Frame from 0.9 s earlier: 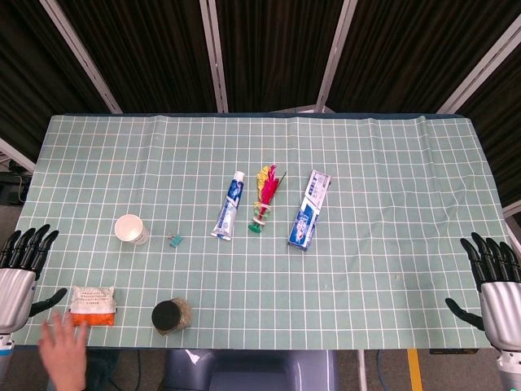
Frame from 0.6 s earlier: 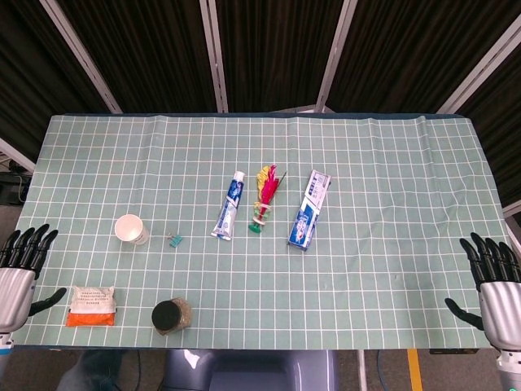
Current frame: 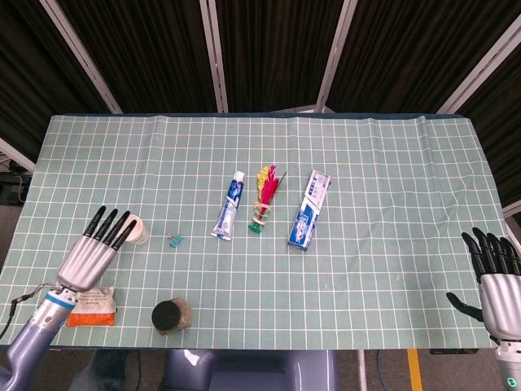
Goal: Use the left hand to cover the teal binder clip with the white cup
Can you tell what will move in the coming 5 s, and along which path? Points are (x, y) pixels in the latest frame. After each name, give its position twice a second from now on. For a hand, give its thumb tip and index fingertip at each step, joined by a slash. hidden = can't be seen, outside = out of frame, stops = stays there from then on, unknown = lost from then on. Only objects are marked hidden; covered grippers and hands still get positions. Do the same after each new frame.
white paper cup: (131, 230) (131, 230) (131, 230) (129, 232) (128, 235) (127, 235) (129, 230) (130, 226) (129, 224) (130, 224) (142, 218)
left robot hand: (116, 253)/(135, 221) (144, 241)/(161, 209) (137, 241)/(152, 224) (128, 244)/(141, 223) (127, 246)/(127, 219) (122, 249)/(128, 200) (126, 245)/(142, 209) (133, 239)/(150, 209) (135, 236)/(155, 210) (139, 236)/(154, 216) (151, 229)/(153, 206)

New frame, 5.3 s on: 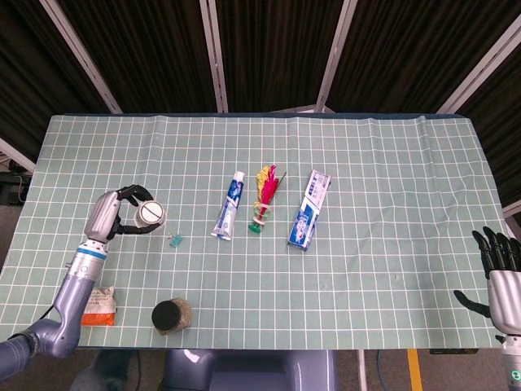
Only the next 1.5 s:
white paper cup: (150, 215) (169, 229) (171, 233) (171, 235)
left robot hand: (159, 225)/(152, 200) (172, 235)/(166, 211) (174, 239)/(168, 217) (168, 243)/(161, 200)

